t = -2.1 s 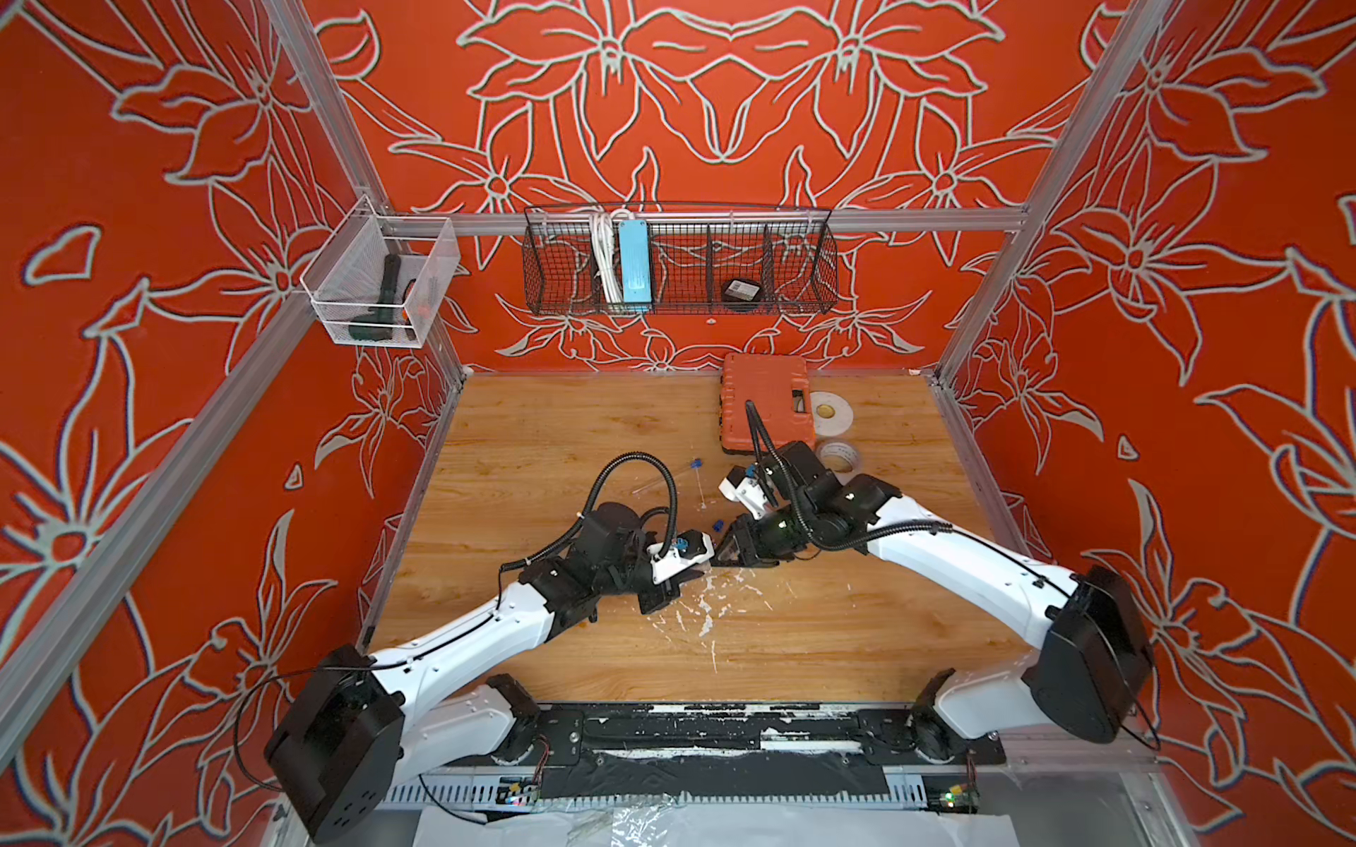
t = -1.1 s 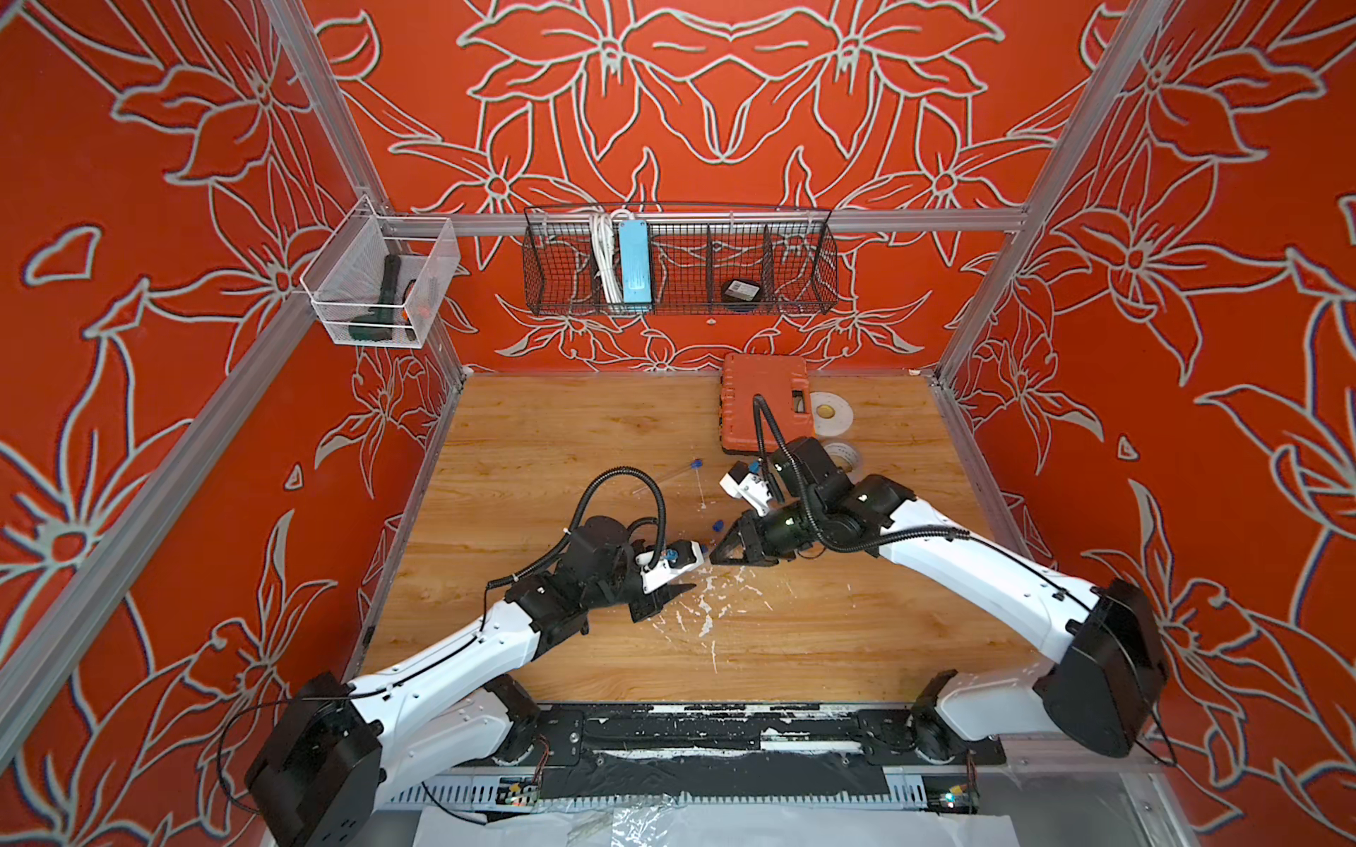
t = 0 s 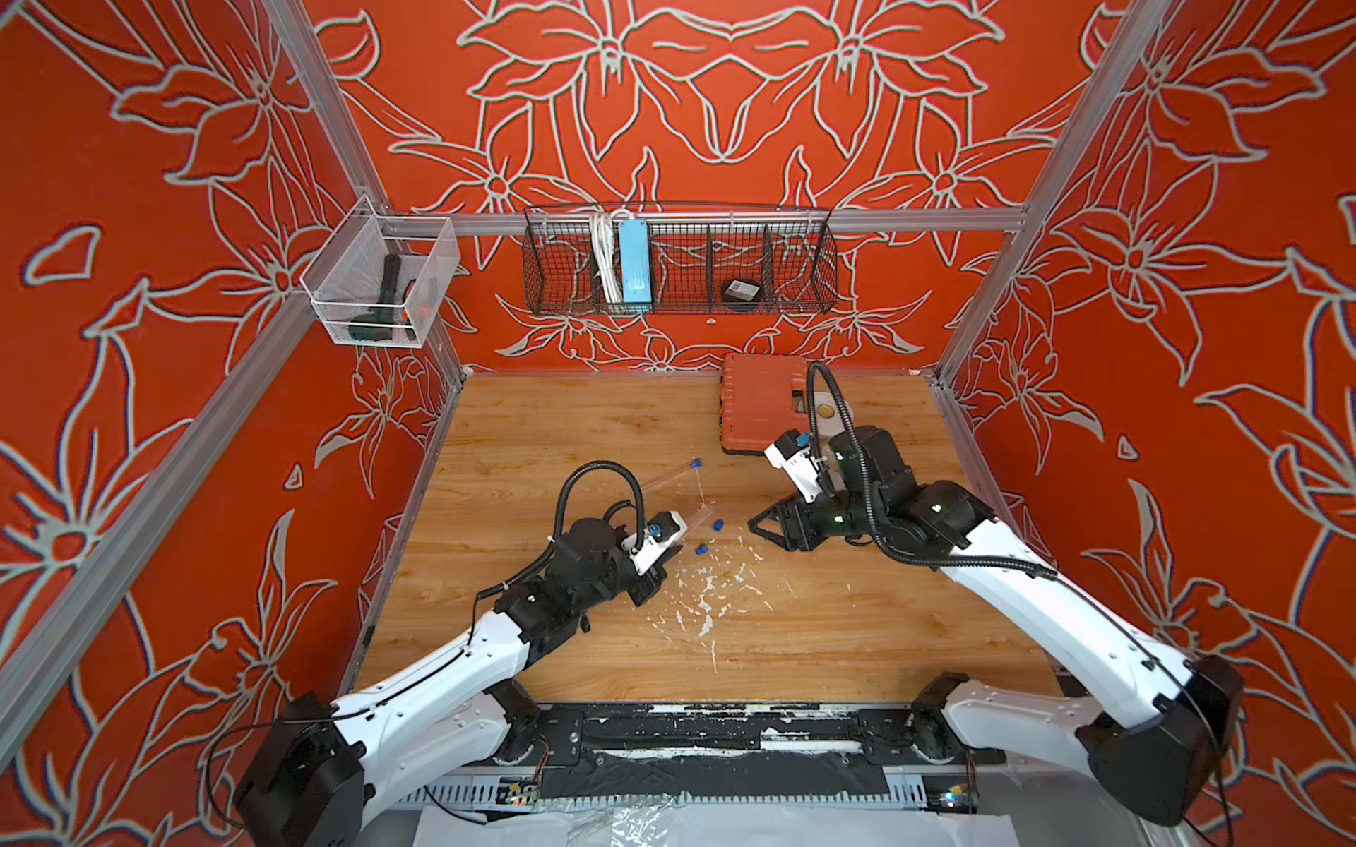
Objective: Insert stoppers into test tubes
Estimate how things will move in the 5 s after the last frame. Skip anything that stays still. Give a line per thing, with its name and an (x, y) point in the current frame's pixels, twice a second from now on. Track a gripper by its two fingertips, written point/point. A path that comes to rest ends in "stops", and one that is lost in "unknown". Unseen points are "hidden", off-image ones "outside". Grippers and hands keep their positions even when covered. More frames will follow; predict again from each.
clear test tube: (676, 542) (659, 523) (663, 529) (668, 531) (672, 531) (670, 547) (682, 562) (691, 572) stops
blue stopper: hidden (771, 538) (771, 538) hidden hidden hidden (761, 580) (748, 580) (740, 584) stops
left gripper: (665, 572)/(657, 559) (659, 540)/(648, 531) (665, 540)/(654, 531) (670, 543)/(660, 533) (674, 544)/(663, 534) (661, 570)/(653, 558) (666, 578)/(664, 564) (679, 578)/(681, 562) stops
right gripper: (750, 529)/(750, 521) (786, 546)/(786, 536) (770, 544)/(770, 534) (769, 543)/(769, 534) (769, 542)/(769, 534) (770, 559)/(772, 551) (767, 578)/(768, 568) (749, 587)/(750, 576) (740, 590)/(741, 580) (739, 591)/(739, 581) (730, 584)/(730, 572)

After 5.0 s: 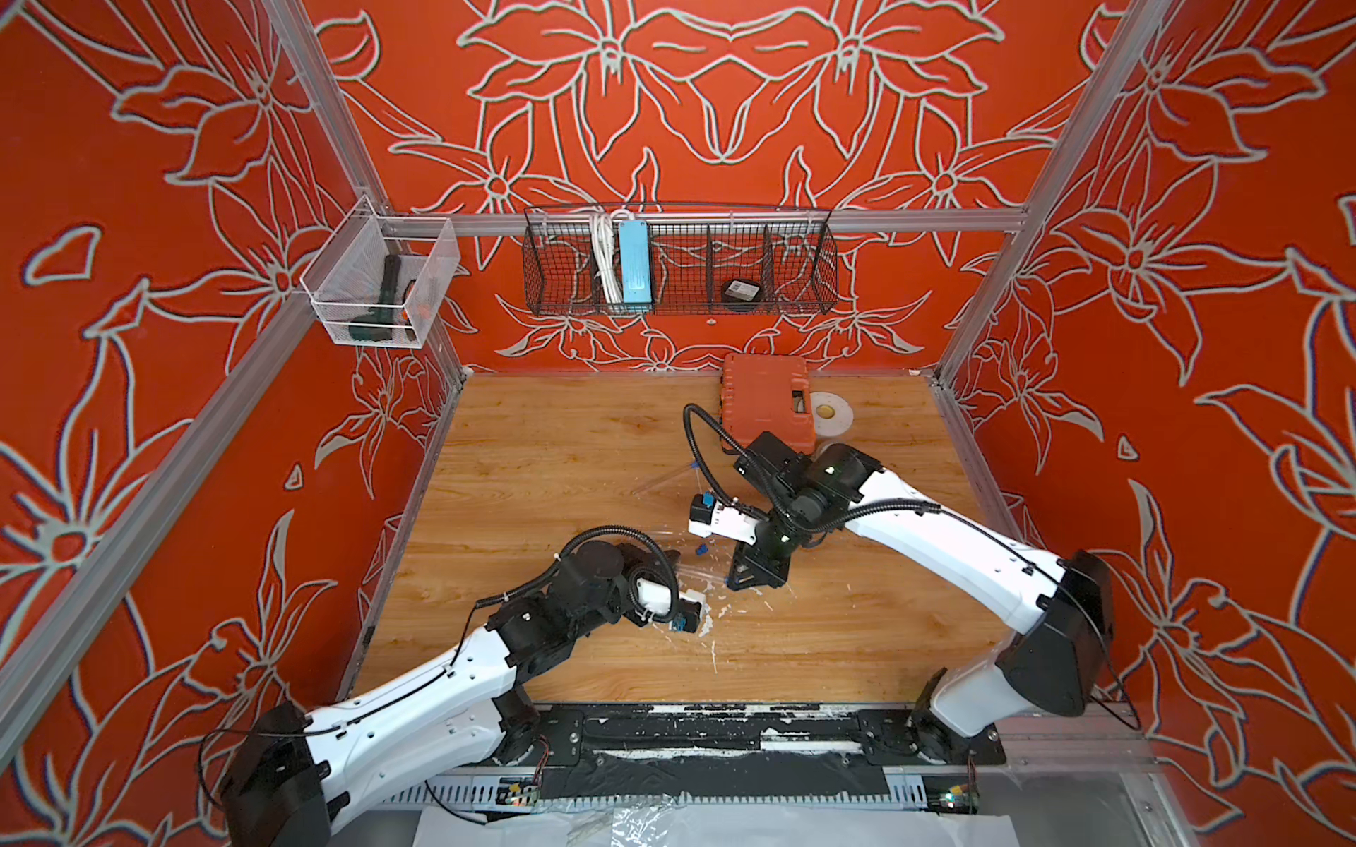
clear test tube: (691, 576) (699, 593) (694, 568) (686, 548) (685, 544) (687, 545) (693, 550) (696, 543) (699, 536) (701, 529) (704, 521)
blue stopper: (731, 580) (738, 602) (724, 552) (711, 518) (708, 512) (711, 513) (716, 518) (716, 508) (716, 498) (715, 491) (717, 481)
left gripper: (676, 580)/(678, 561) (681, 587)/(686, 568) (679, 582)/(675, 568) (695, 560)/(684, 550) (701, 553)/(689, 544) (702, 554)/(689, 545) (706, 558)/(695, 548) (710, 554)/(698, 543) (714, 549)/(701, 538) (716, 543)/(701, 533) (719, 533)/(704, 524)
right gripper: (731, 587)/(731, 576) (711, 541)/(718, 519) (737, 509)/(739, 498) (736, 507)/(729, 492) (721, 511)/(713, 496) (714, 514)/(707, 502) (712, 511)/(705, 500) (709, 500)/(701, 490) (706, 490)/(697, 479) (706, 481)/(697, 470) (707, 472)/(699, 462)

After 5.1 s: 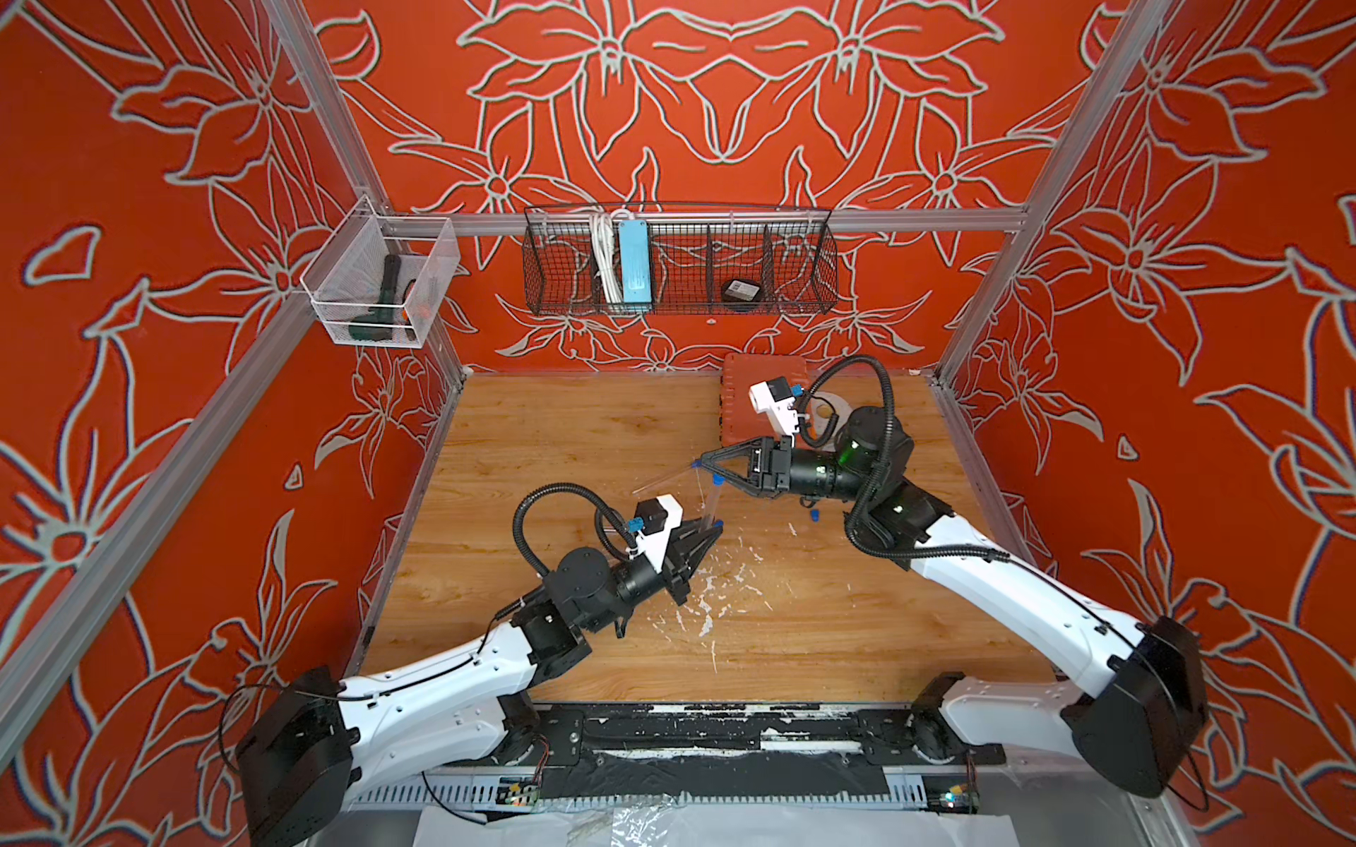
blue stopper: (718, 479) (723, 485) (728, 492) (731, 498) (727, 498) (716, 493) (733, 502) stops
left gripper: (720, 529)/(706, 521) (720, 528)/(706, 519) (724, 532)/(709, 522) (727, 536)/(710, 525) (722, 531)/(708, 521) (714, 548)/(701, 536) (727, 559)/(719, 546) stops
right gripper: (708, 470)/(699, 459) (711, 475)/(704, 464) (715, 480)/(709, 469) (716, 485)/(710, 474) (729, 468)/(720, 449) (754, 485)/(754, 479) (756, 487)/(756, 480) (754, 484)/(754, 478) (745, 479)/(745, 473) (735, 485)/(735, 479) (733, 489)/(731, 483)

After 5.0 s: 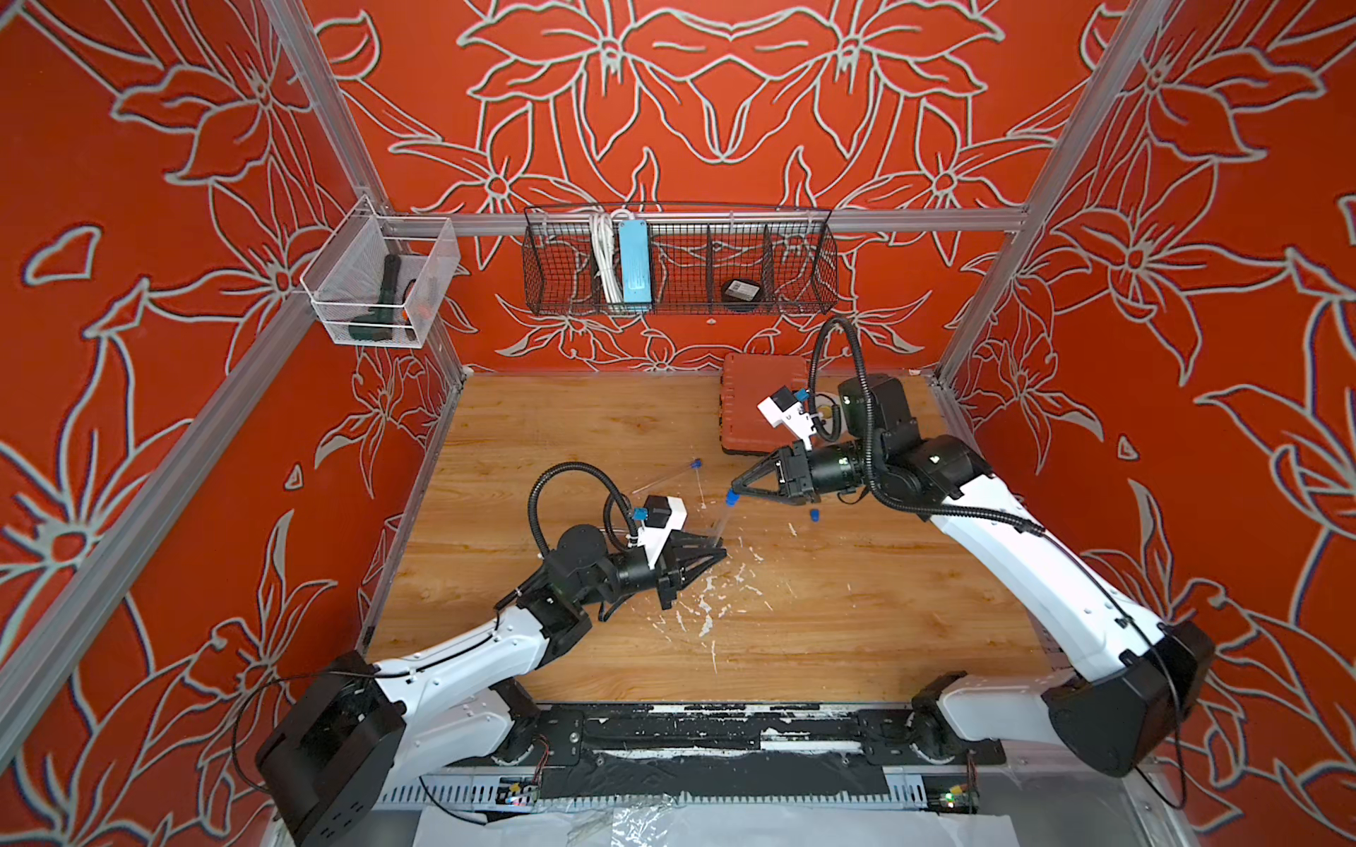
clear test tube: (714, 534) (712, 531) (712, 521) (704, 519) (683, 506) (651, 483) (638, 474) (631, 469) (623, 467) stops
blue stopper: (731, 498) (729, 491) (730, 482) (726, 485) (707, 476) (675, 457) (663, 452) (656, 450) (648, 450) stops
left gripper: (727, 553)/(718, 540) (727, 551)/(718, 538) (725, 538)/(715, 526) (714, 539)/(704, 527) (689, 529)/(678, 520) (650, 510)/(641, 501) (633, 498)/(625, 490) (623, 489)/(614, 480) (615, 482)/(606, 473) stops
right gripper: (733, 489)/(731, 483) (729, 483)/(729, 476) (733, 463)/(732, 457) (771, 457)/(770, 449) (803, 485)/(803, 477) (814, 507)/(814, 499) stops

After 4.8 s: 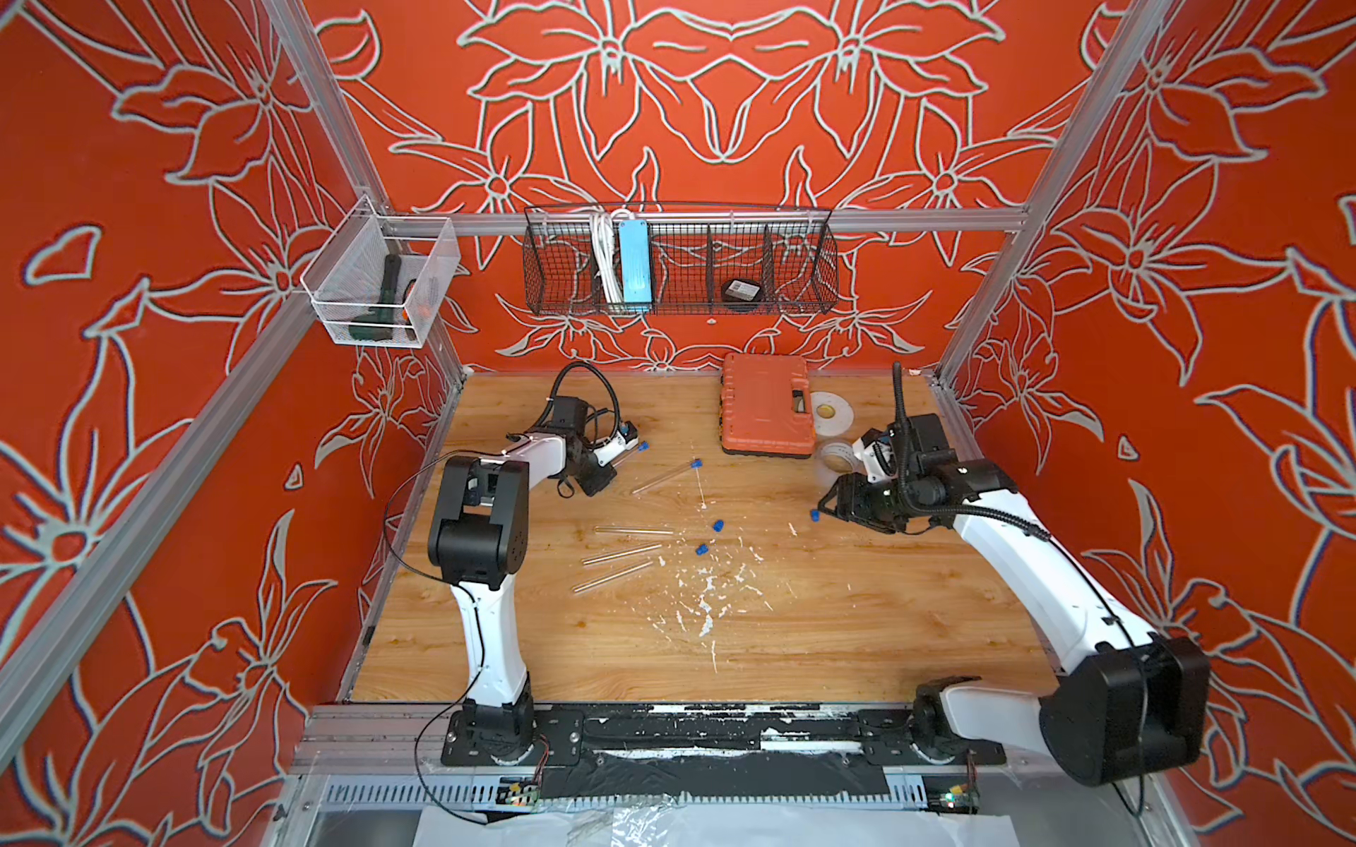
left gripper: (612, 476)/(604, 468) (614, 476)/(606, 468) (612, 481)/(604, 472) (612, 483)/(602, 470) (606, 476)/(595, 466) (602, 478)/(591, 469) (607, 520)/(597, 512) (612, 561)/(601, 551) (612, 587)/(603, 576) stops

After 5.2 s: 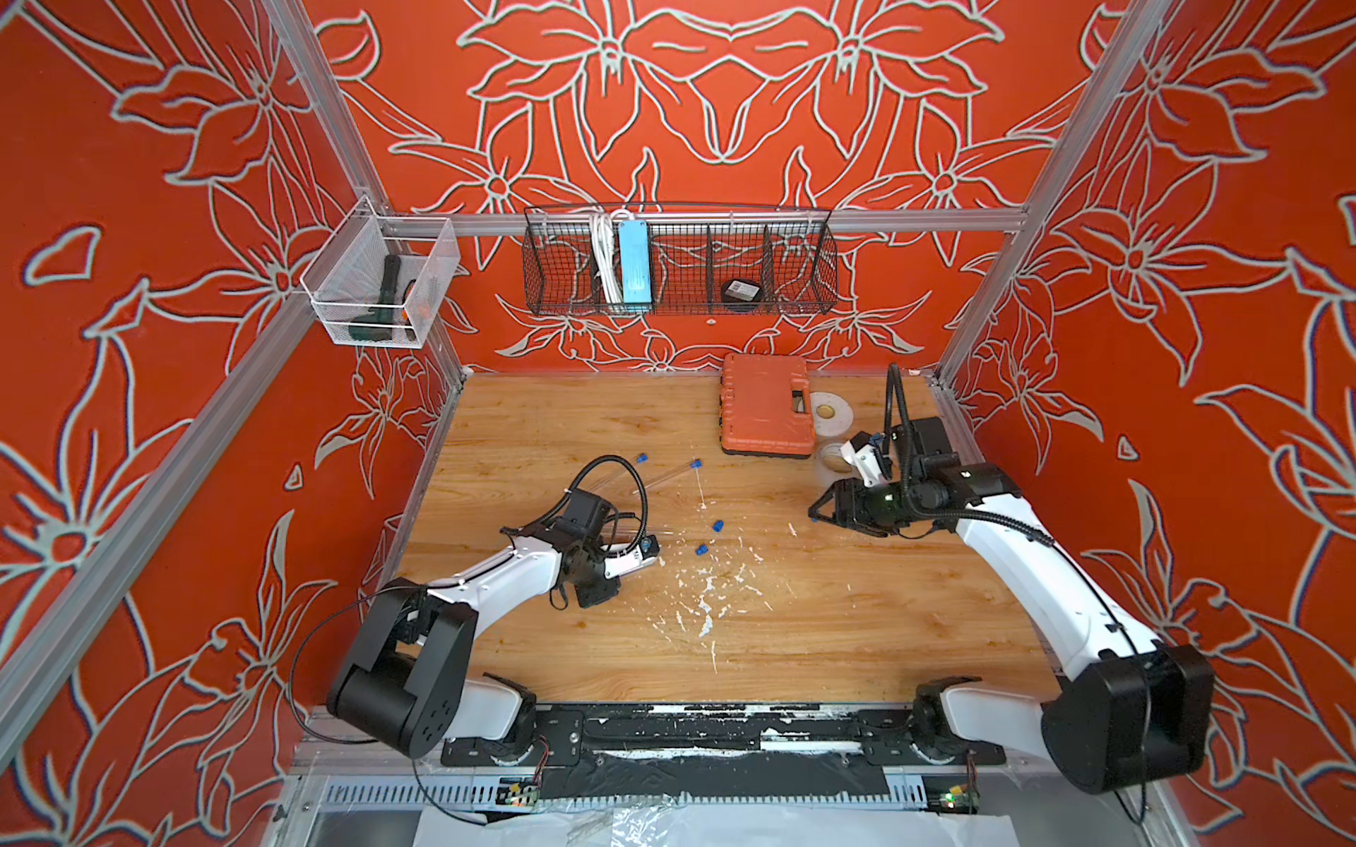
clear test tube: (614, 576) (619, 576) (621, 575) (623, 572) (625, 570) (629, 570) (639, 571) (651, 569) stops
left gripper: (614, 591)/(606, 578) (617, 589)/(610, 580) (617, 588)/(611, 580) (619, 586)/(613, 578) (621, 584)/(614, 576) (627, 585)/(620, 576) (636, 587)/(630, 578) (647, 588)/(641, 577) stops
right gripper: (809, 515)/(809, 508) (809, 517)/(809, 508) (809, 517)/(809, 508) (808, 518)/(808, 509) (805, 519)/(805, 512) (786, 523)/(788, 514) (734, 538)/(736, 529) (697, 540)/(699, 532) stops

